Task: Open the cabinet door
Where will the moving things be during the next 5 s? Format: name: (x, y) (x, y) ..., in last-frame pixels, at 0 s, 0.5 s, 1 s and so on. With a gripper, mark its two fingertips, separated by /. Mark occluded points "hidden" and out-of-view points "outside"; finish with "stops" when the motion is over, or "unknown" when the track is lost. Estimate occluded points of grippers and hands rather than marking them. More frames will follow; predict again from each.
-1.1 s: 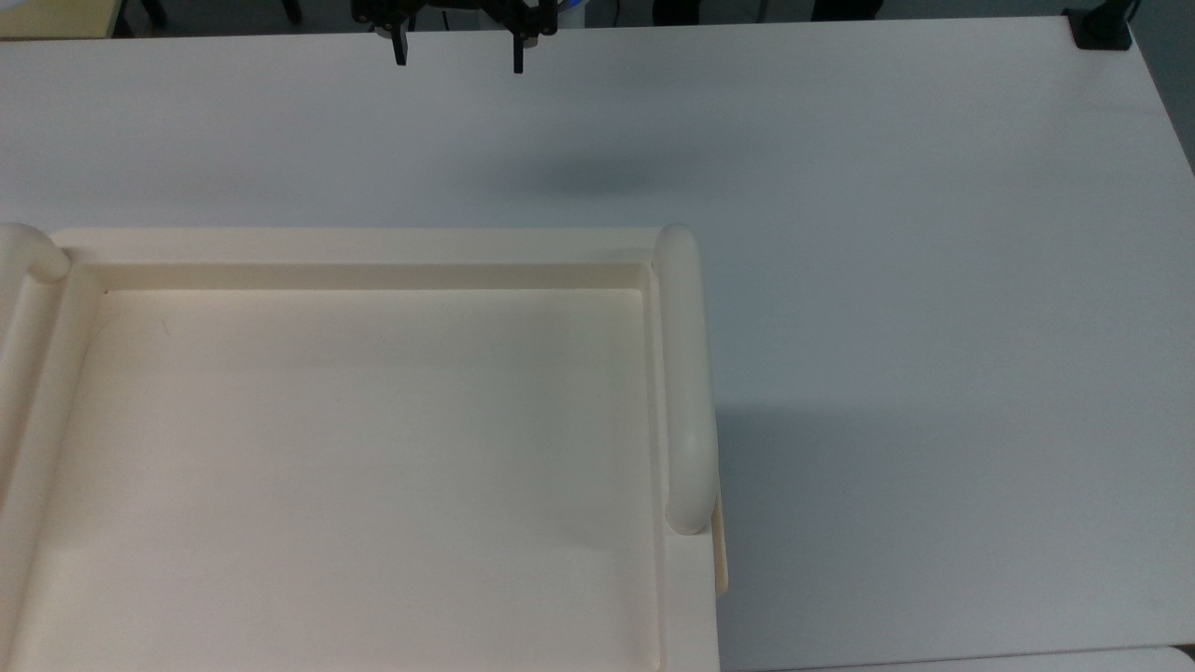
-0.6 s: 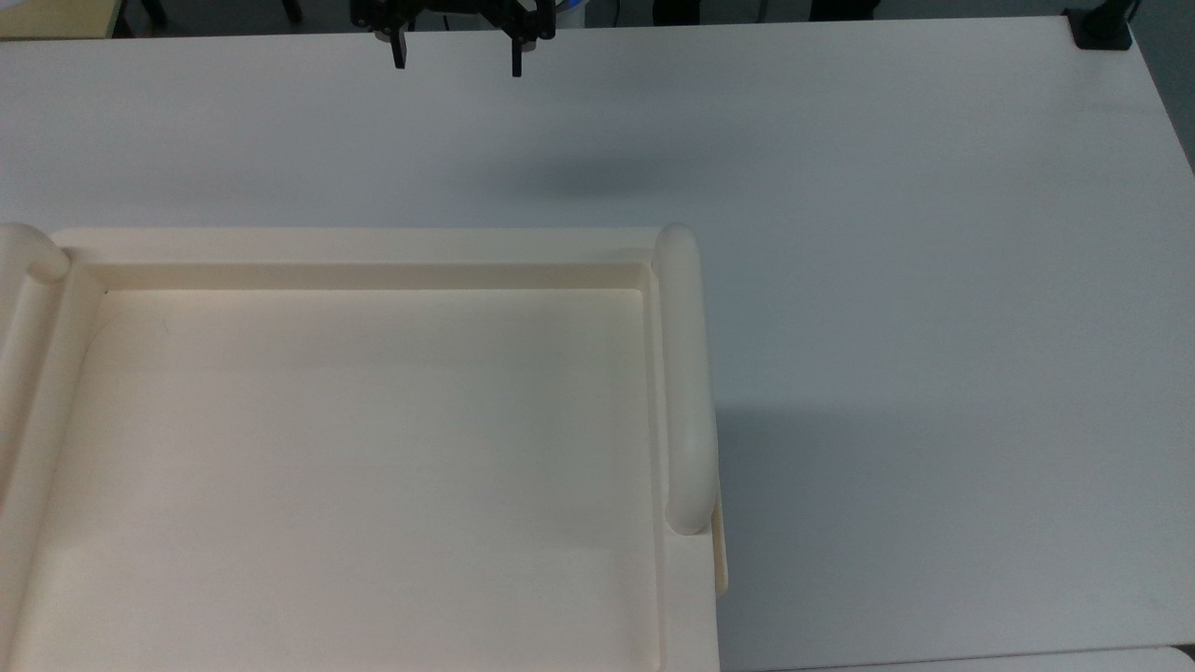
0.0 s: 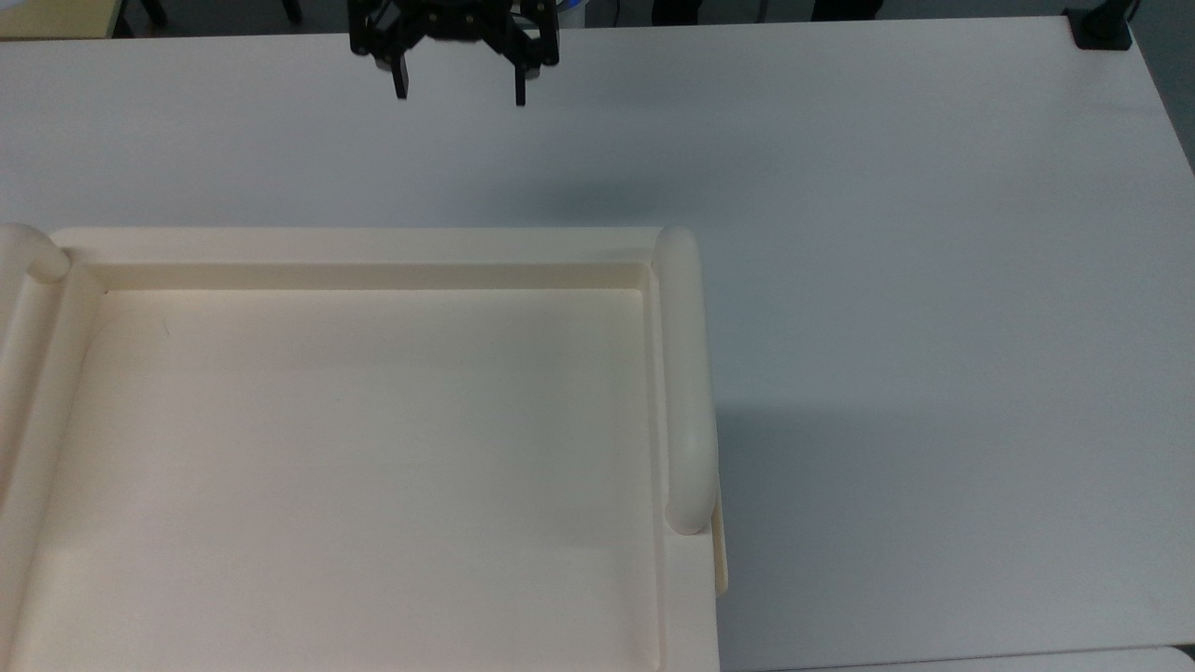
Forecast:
gripper: (413, 96)/(521, 101) (462, 223)/(580, 232) (508, 269)/(640, 271) (521, 306)/(633, 309) (558, 316)/(610, 316) (571, 274)/(595, 275) (480, 130)/(560, 136) (442, 58)/(572, 60) (451, 116)/(601, 113) (508, 216)/(649, 207) (509, 221)/(650, 211)

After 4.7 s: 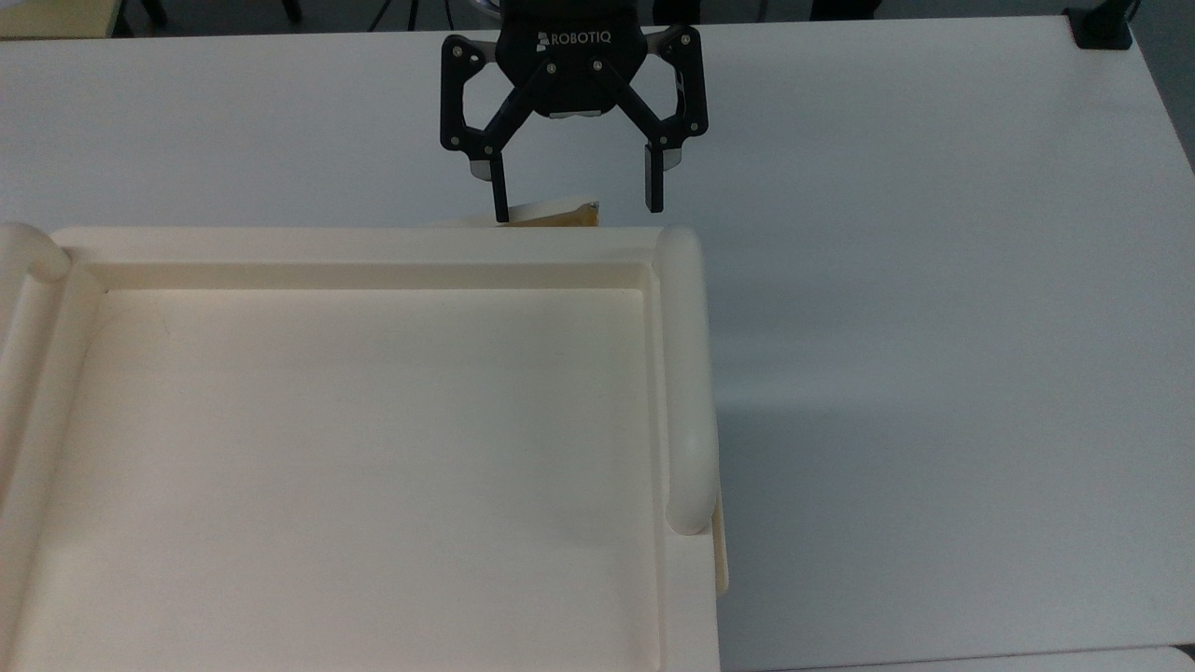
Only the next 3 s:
cream cabinet door: (407, 306) (399, 285) (388, 266) (358, 233) (266, 209) (198, 198) (190, 200)
gripper: (510, 221)/(651, 211) (496, 216)/(633, 205) (486, 140)/(623, 125) (511, 171)/(641, 154) (391, 162)/(515, 153) (377, 122)/(490, 118) (367, 92)/(475, 96)

